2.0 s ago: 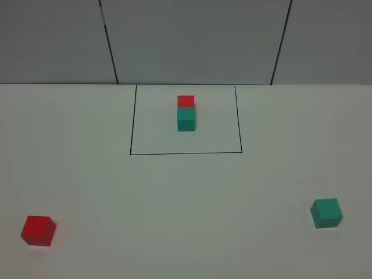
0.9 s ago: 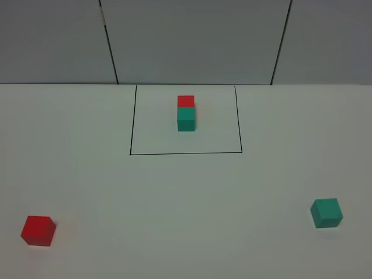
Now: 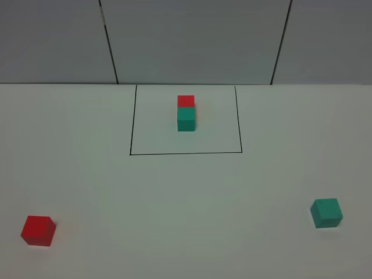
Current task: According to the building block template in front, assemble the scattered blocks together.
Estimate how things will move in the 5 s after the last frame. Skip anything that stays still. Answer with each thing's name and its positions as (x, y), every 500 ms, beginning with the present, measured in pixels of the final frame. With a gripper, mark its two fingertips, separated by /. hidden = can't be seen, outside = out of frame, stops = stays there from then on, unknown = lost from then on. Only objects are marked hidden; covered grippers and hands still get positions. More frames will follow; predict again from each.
left gripper: outside outside (13, 263)/(21, 217) (16, 264)/(24, 220) (11, 278)/(20, 249) (0, 278)/(12, 237) (0, 263)/(8, 220) (10, 250)/(20, 210) (21, 239)/(34, 203) (24, 243)/(38, 207) (27, 246)/(40, 211)

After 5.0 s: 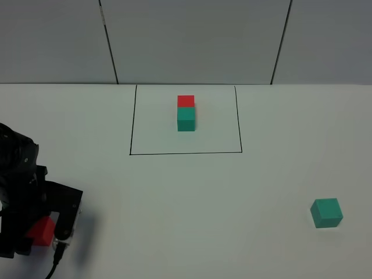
red cube: (38, 231) (38, 231) (38, 231) (39, 230) (41, 228) (54, 220) (102, 193) (141, 188) (156, 194) (165, 198) (165, 198)
left gripper: (27, 246)/(40, 210) (33, 247)/(45, 212) (34, 245)/(44, 214) (35, 239)/(43, 221) (37, 238)/(44, 220) (49, 229)/(56, 212) (98, 204)/(104, 186) (137, 199)/(142, 181) (153, 204)/(157, 187) (163, 208)/(166, 191) (163, 208)/(166, 191)

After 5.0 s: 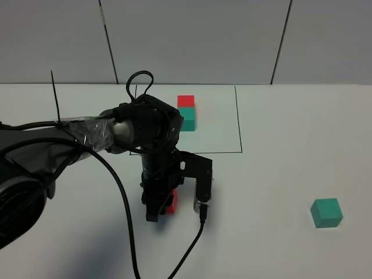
left gripper: (163, 208)/(166, 191) (163, 210)/(166, 188) (163, 212)/(167, 183) (157, 206)/(161, 174) (148, 198)/(153, 165) (134, 167)/(139, 135) outside outside outside outside outside

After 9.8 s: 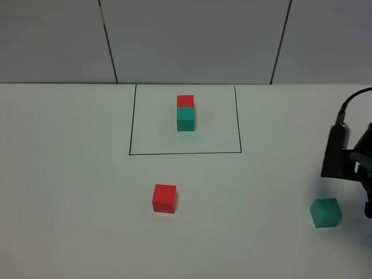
right gripper: (369, 212)/(366, 179) (350, 223)/(342, 189) (335, 231)/(325, 197) (334, 230)/(325, 195) (332, 228)/(325, 194) (334, 228)/(326, 195) (335, 228)/(326, 197) (337, 226)/(328, 201) (338, 224)/(330, 206) (337, 223)/(330, 205) (331, 221)/(327, 203)

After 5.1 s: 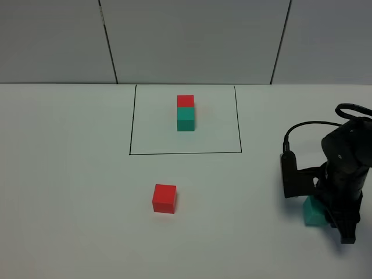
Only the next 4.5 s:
green cube: (318, 211) (292, 199) (268, 205) (245, 205) (222, 204) (210, 201) (202, 203) (199, 204) (191, 199) (191, 199)
right gripper: (330, 221)/(326, 203) (303, 209)/(299, 191) (277, 214)/(273, 197) (252, 214)/(249, 196) (227, 213)/(226, 195) (216, 211)/(215, 193) (208, 213)/(207, 195) (204, 214)/(204, 196) (195, 209)/(196, 191) (195, 209)/(196, 191)

